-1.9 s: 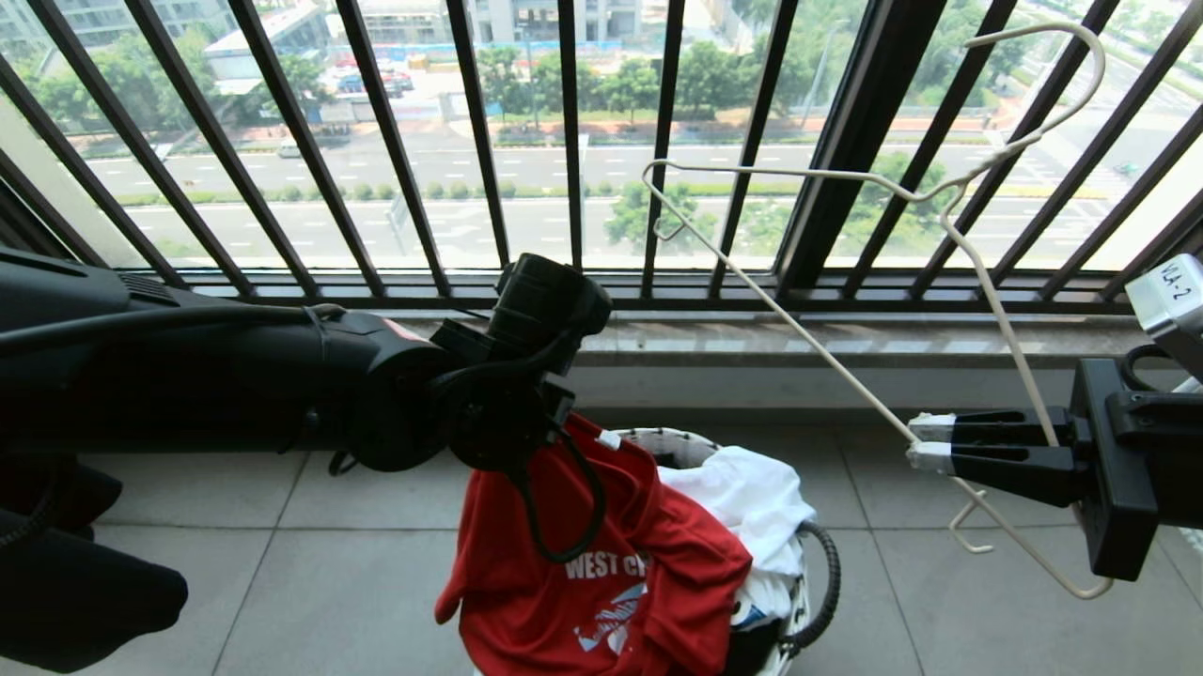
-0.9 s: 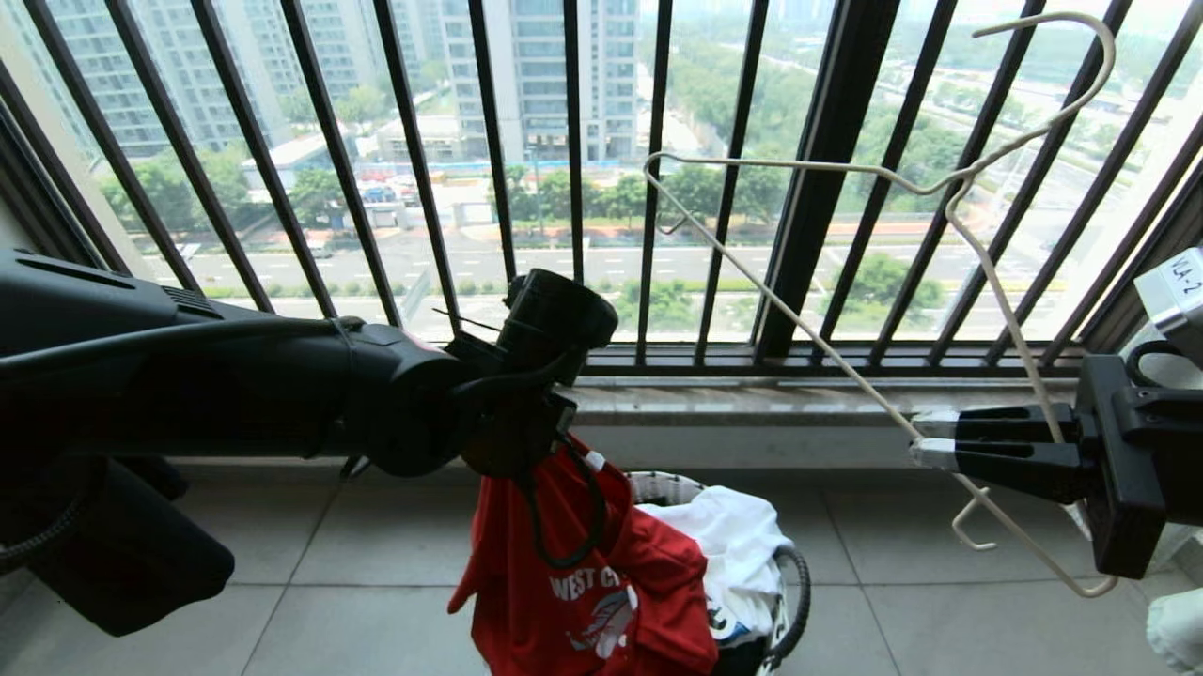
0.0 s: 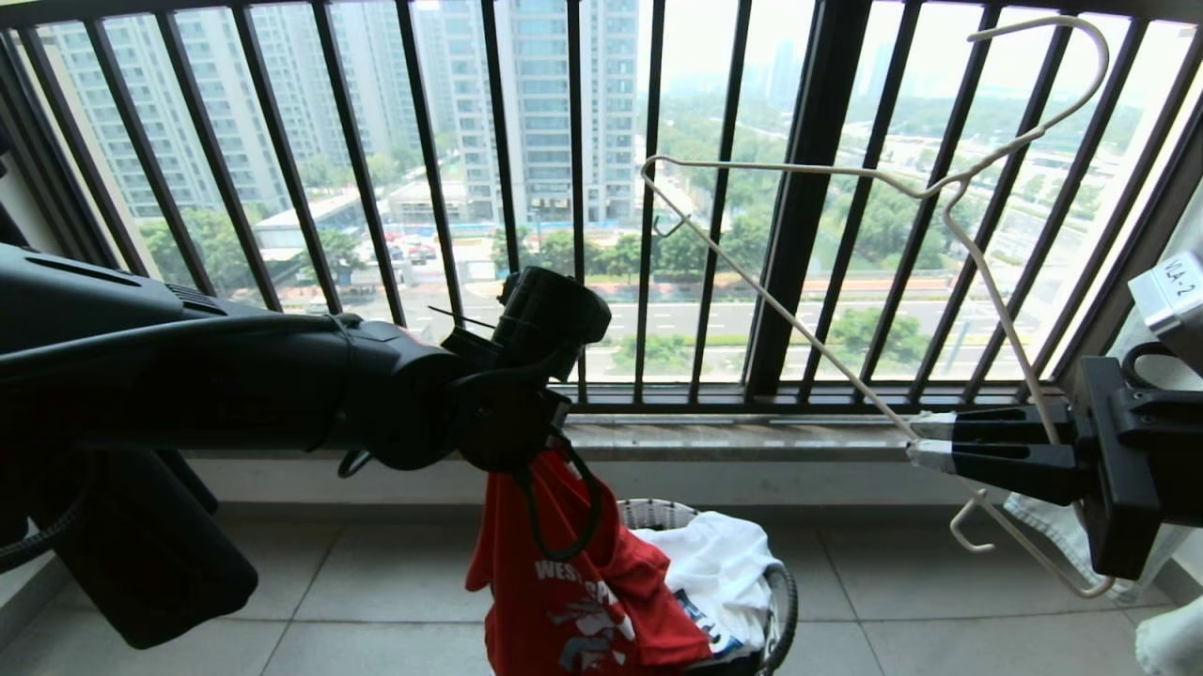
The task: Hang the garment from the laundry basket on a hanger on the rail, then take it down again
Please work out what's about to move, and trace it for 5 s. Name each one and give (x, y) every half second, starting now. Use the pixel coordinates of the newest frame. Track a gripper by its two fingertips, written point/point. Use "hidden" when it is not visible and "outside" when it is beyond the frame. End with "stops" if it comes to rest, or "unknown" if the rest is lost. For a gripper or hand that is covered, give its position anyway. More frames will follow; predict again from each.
beige wire hanger: (899, 308) (858, 366) (826, 427) (796, 487) (791, 498) (793, 496) (795, 494) (794, 491) (788, 476) (776, 456) (767, 452)
red printed T-shirt: (575, 576) (559, 561) (559, 557) (560, 554) (564, 559) (569, 566) (573, 573) (581, 581) (594, 570) (609, 547) (625, 533)
robot's left gripper: (508, 386)/(511, 387) (484, 349)/(488, 350) (482, 328)/(486, 329) (502, 328)/(505, 329) (527, 345)/(531, 347) (550, 358)/(553, 359) (547, 373)/(550, 375) (570, 389)/(573, 391) (608, 390)/(612, 391) (661, 377)/(665, 379) (721, 354)/(726, 355)
robot's right gripper: (920, 444)/(922, 427) (896, 486)/(897, 469) (896, 568)/(895, 547) (880, 621)/(877, 598) (880, 636)/(875, 611) (878, 633)/(874, 608) (878, 627)/(874, 603) (878, 626)/(874, 602) (872, 611)/(868, 587) (852, 599)/(848, 577) (839, 601)/(834, 579)

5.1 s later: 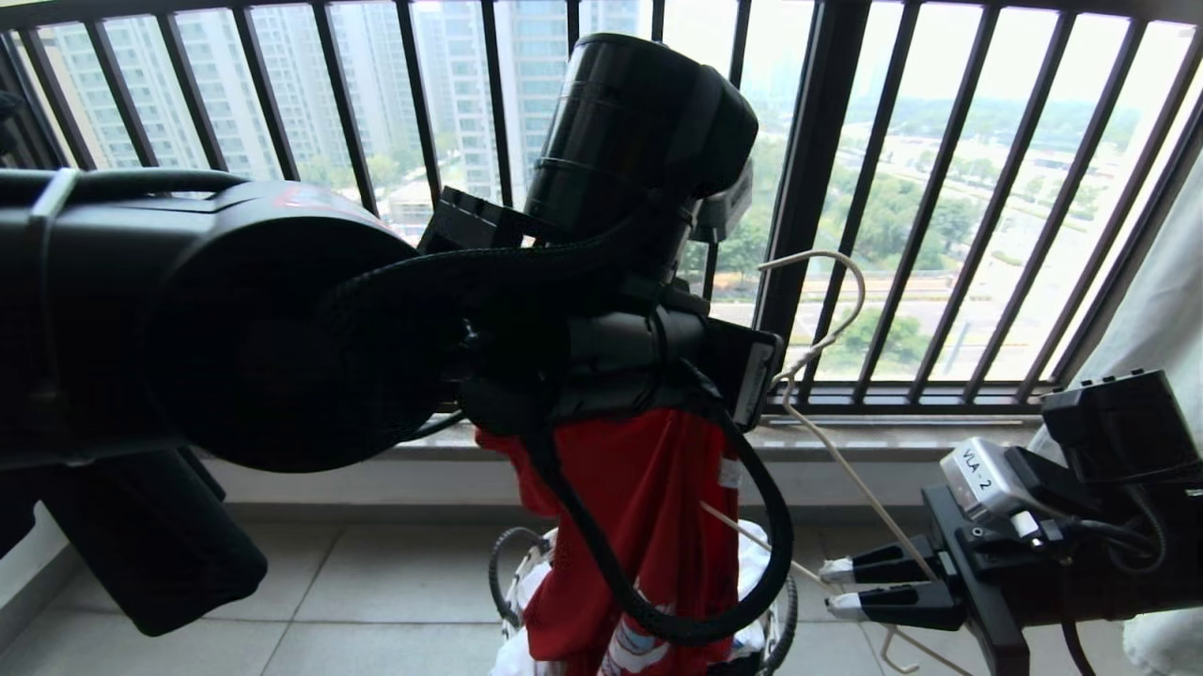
beige wire hanger: (765, 451) (769, 449) (777, 444) (780, 440) (780, 438) (769, 429) (756, 419) (713, 389) (654, 400) (627, 407) (635, 393)
red printed T-shirt: (630, 530) (649, 530) (659, 523) (663, 526) (662, 526) (649, 518) (633, 509) (604, 493) (550, 504) (521, 509) (517, 498)
robot's left gripper: (730, 348)/(735, 349) (790, 353)/(796, 355) (818, 343)/(824, 344) (782, 347)/(861, 376) (688, 365)/(819, 427) (562, 326)/(622, 352) (489, 340)/(492, 343) (428, 310)/(430, 313) (406, 310)/(409, 320) (430, 290)/(445, 367) (468, 307)/(481, 418)
robot's right gripper: (836, 601)/(831, 579) (834, 602)/(829, 580) (841, 601)/(834, 578) (845, 593)/(838, 571) (847, 587)/(840, 566) (846, 590)/(839, 568) (833, 584)/(825, 560) (804, 534)/(797, 511) (759, 591)/(749, 563) (744, 614)/(734, 583) (766, 614)/(753, 580)

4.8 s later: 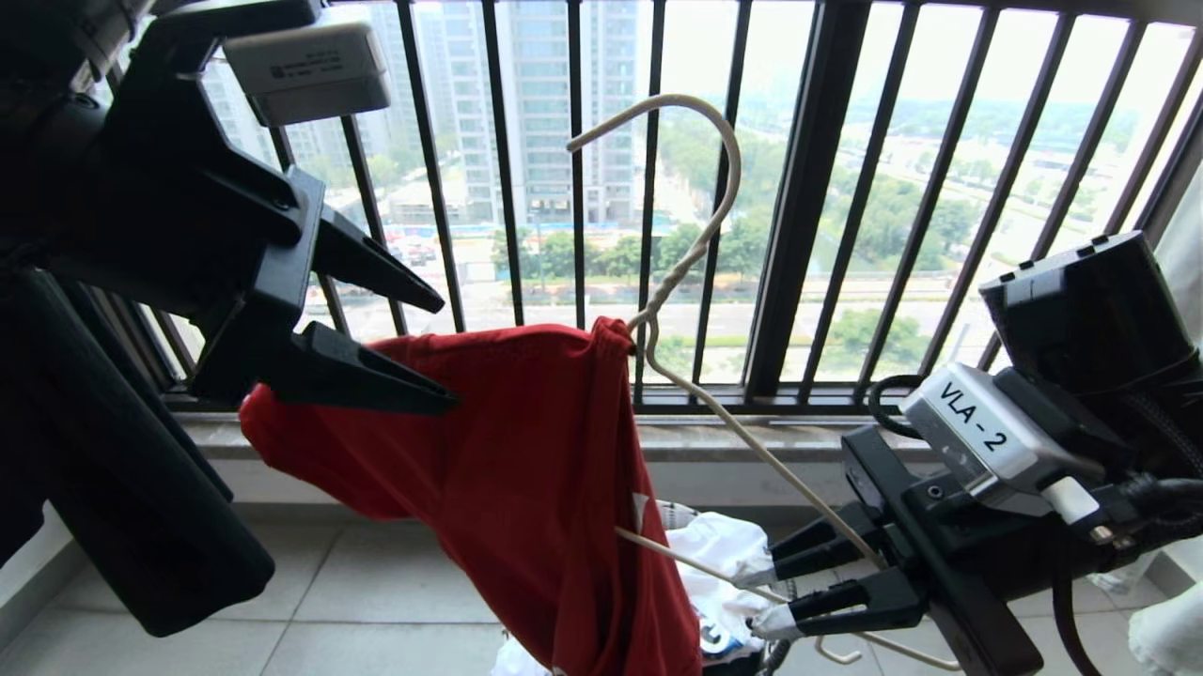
beige wire hanger: (630, 400) (642, 382) (642, 368) (638, 364) (629, 366) (622, 375) (616, 366) (612, 322) (607, 288) (606, 257) (609, 232)
red printed T-shirt: (515, 503) (520, 489) (518, 481) (513, 479) (493, 483) (460, 487) (441, 483) (451, 464) (457, 448) (458, 432) (461, 419)
robot's left gripper: (442, 296)/(459, 395) (489, 326)/(504, 443) (506, 330)/(527, 443) (507, 340)/(524, 428) (512, 370)/(516, 387) (508, 366)/(511, 381) (507, 363)/(509, 373) (517, 339)/(521, 348) (520, 312)/(524, 319) (521, 281)/(525, 288) (519, 265)/(523, 272)
robot's right gripper: (756, 615)/(744, 582) (772, 611)/(759, 576) (773, 594)/(760, 559) (774, 590)/(761, 555) (776, 586)/(764, 551) (786, 551)/(770, 505) (813, 583)/(768, 450) (843, 513)/(812, 397) (899, 413)/(890, 382) (846, 501)/(846, 500) (750, 519)/(750, 518)

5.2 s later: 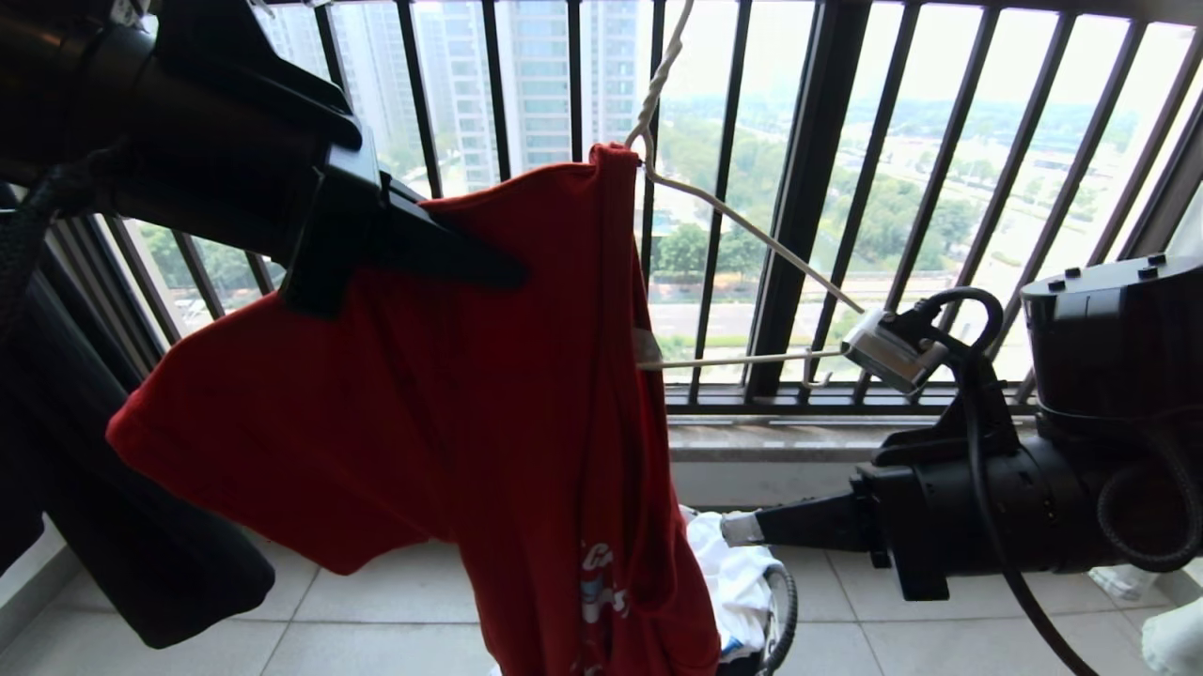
beige wire hanger: (611, 223) (616, 192) (609, 187) (600, 185) (592, 182) (584, 174) (577, 164) (573, 145) (573, 146) (575, 149) (581, 154)
red printed T-shirt: (462, 415) (477, 399) (481, 395) (485, 391) (489, 387) (483, 383) (476, 378) (468, 368) stops
robot's left gripper: (520, 258)/(524, 265) (529, 227)/(534, 233) (536, 218)/(542, 224) (533, 210)/(539, 216) (522, 206)/(528, 212) (513, 200)/(519, 206) (505, 192)/(511, 198) (496, 175)/(502, 181) stops
robot's right gripper: (732, 528)/(733, 528) (684, 511)/(690, 510) (657, 480)/(705, 481) (627, 459)/(696, 467) (643, 457)/(718, 465) (669, 438)/(744, 451) (685, 416)/(758, 434) (687, 403)/(757, 425) (679, 416)/(749, 435) (648, 459)/(722, 468) (675, 452)/(712, 458)

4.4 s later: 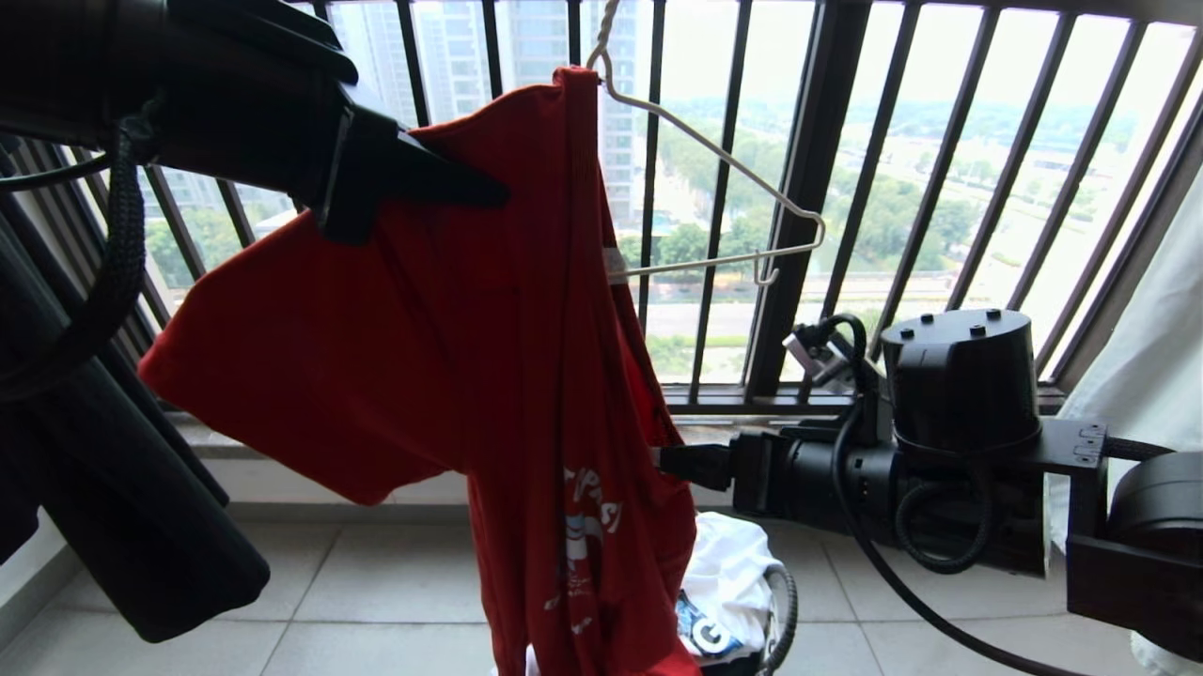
beige wire hanger: (573, 148) (580, 153) (586, 157) (592, 163) (591, 186) (590, 210) (593, 236) (598, 262) (605, 280) (620, 271) (635, 263)
red printed T-shirt: (466, 370) (467, 372) (469, 374) (470, 377) (469, 397) (478, 412) (492, 429) (509, 447) (532, 459) (577, 454) (621, 449)
robot's left gripper: (498, 178)/(504, 184) (495, 172)/(501, 178) (490, 167)/(496, 172) (510, 172)/(517, 178) (514, 196)/(521, 202) (519, 227)/(525, 234) (516, 243)/(522, 250) (512, 268)/(518, 275) (518, 305)/(524, 313) (556, 294)/(562, 301) (582, 293)/(589, 297)
robot's right gripper: (651, 454)/(725, 464) (667, 457)/(711, 463) (731, 409)/(732, 410) (744, 395)/(745, 395) (763, 374)/(764, 375) (777, 373)/(778, 374) (791, 383)/(792, 384) (814, 367)/(815, 368) (823, 345)/(825, 346) (844, 269)/(845, 270) (849, 203)/(851, 204)

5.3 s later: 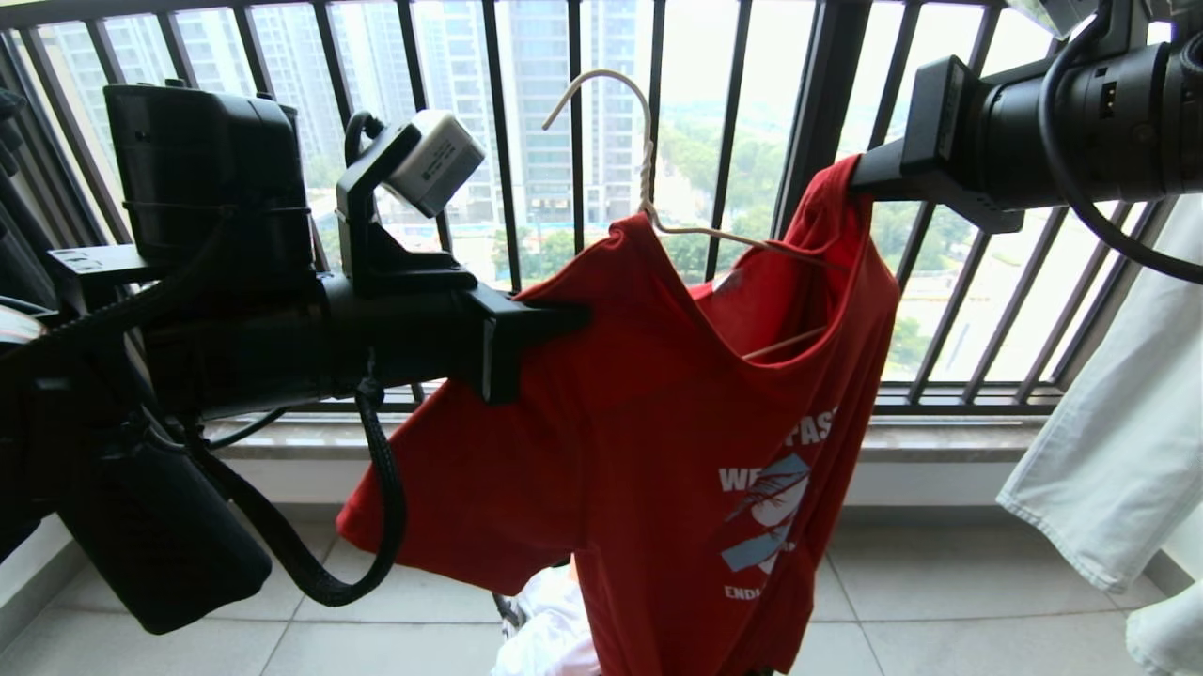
beige wire hanger: (643, 259) (621, 286) (600, 314) (564, 317) (568, 309) (574, 299) (580, 292) (585, 301) (591, 311) (595, 313) (603, 312)
red printed T-shirt: (645, 447) (630, 455) (615, 464) (576, 473) (591, 467) (610, 460) (628, 456) (640, 466) (652, 475) stops
robot's left gripper: (581, 302)/(589, 306) (562, 344)/(569, 348) (538, 357)/(545, 362) (500, 362)/(507, 368) (469, 376)/(477, 383) (487, 358)/(494, 364) (531, 333)/(538, 337) (542, 343)/(549, 347) (556, 353)/(564, 356) (568, 358)/(576, 362) (569, 361)/(577, 366)
robot's right gripper: (823, 186)/(824, 187) (816, 169)/(818, 170) (803, 185)/(805, 186) (807, 197)/(809, 197) (804, 208)/(806, 209) (751, 225)/(753, 226) (678, 219)/(680, 220) (601, 288)/(604, 288) (535, 292)/(538, 292) (492, 324)/(496, 324) (492, 320)/(496, 320)

